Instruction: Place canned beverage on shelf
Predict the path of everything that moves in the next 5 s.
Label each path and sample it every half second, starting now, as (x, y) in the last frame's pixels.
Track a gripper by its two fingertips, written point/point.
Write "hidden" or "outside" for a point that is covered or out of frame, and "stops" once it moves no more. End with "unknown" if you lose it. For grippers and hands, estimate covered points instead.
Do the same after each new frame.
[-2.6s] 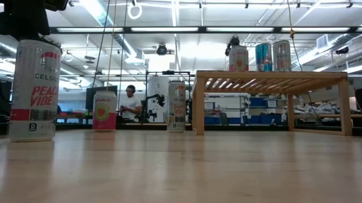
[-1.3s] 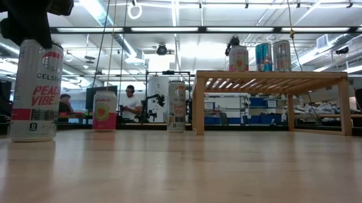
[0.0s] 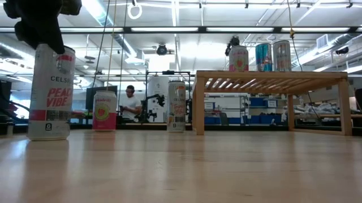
white and pink Celsius Peach Vibe can: (52, 92) (82, 68) (112, 43) (132, 35) (144, 28) (150, 24) (155, 20) (157, 18) (157, 16) (157, 17) (164, 17)
robot's left gripper: (61, 57)/(67, 47) (94, 37)/(99, 25) (115, 19)/(120, 3) (131, 15)/outside (141, 10)/outside (146, 5)/outside (149, 0)/outside outside outside outside outside
robot's right gripper: outside outside outside outside outside/(179, 3) (160, 3)/(164, 17) outside/(159, 12) outside/(158, 10) outside/(158, 8) outside/(159, 10) (159, 4)/(162, 15)

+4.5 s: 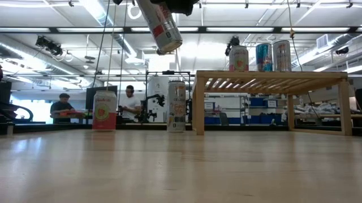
white and pink Celsius Peach Vibe can: (157, 17) (164, 17) (170, 18) (178, 24) (193, 21) (203, 26) (207, 38) (207, 40) (211, 44) (213, 49) (215, 51)
robot's right gripper: outside/(159, 10) (159, 4)/(162, 15) (165, 6)/(170, 13) (176, 17)/(183, 23) (186, 9)/(193, 16) (205, 11)/(211, 18) (204, 29)/(210, 36) (205, 31)/(213, 36) (207, 32)/(216, 38) (209, 39)/(218, 44) (207, 40)/(218, 46)

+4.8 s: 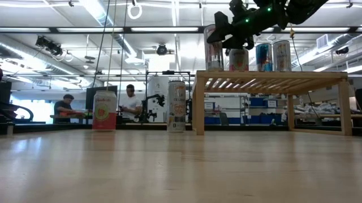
robot's right gripper: (208, 40)/(219, 46) (207, 40)/(218, 46) (207, 34)/(218, 40) (215, 22)/(226, 30) (215, 3)/(225, 12) (212, 4)/(222, 14) (209, 18)/(219, 26) (210, 25)/(220, 33) (211, 29)/(221, 36) (212, 30)/(220, 35) (214, 31)/(220, 37)

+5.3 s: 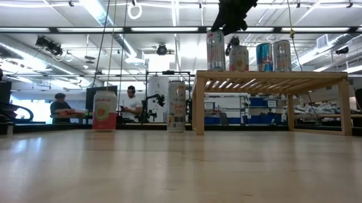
robot's right gripper: (214, 32)/(219, 38) (215, 32)/(217, 38) (217, 33)/(218, 39) (217, 31)/(217, 37) (213, 35)/(213, 41) (215, 35)/(216, 41) (215, 34)/(215, 40) (215, 34)/(215, 41) (215, 36)/(216, 42) (214, 34)/(214, 40) (214, 23)/(215, 29)

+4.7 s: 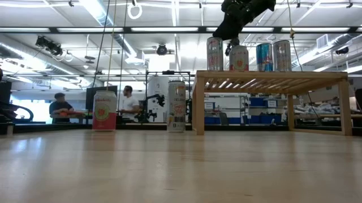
robot's right gripper: (213, 34)/(214, 40) (218, 8)/(218, 17) outside/(229, 3) outside/(259, 1) outside outside outside outside outside stops

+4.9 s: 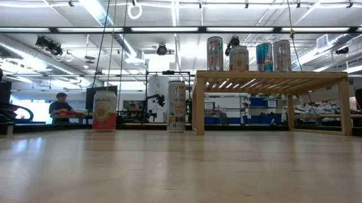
robot's left gripper: outside outside outside (151, 13)/(158, 5) (163, 45)/(170, 42) (171, 69)/(178, 68) (173, 73)/(181, 70) (174, 80)/(182, 76) (175, 85)/(183, 81) (176, 91)/(183, 88) (176, 90)/(180, 88)
robot's right gripper: outside outside outside outside outside outside/(227, 6) stops

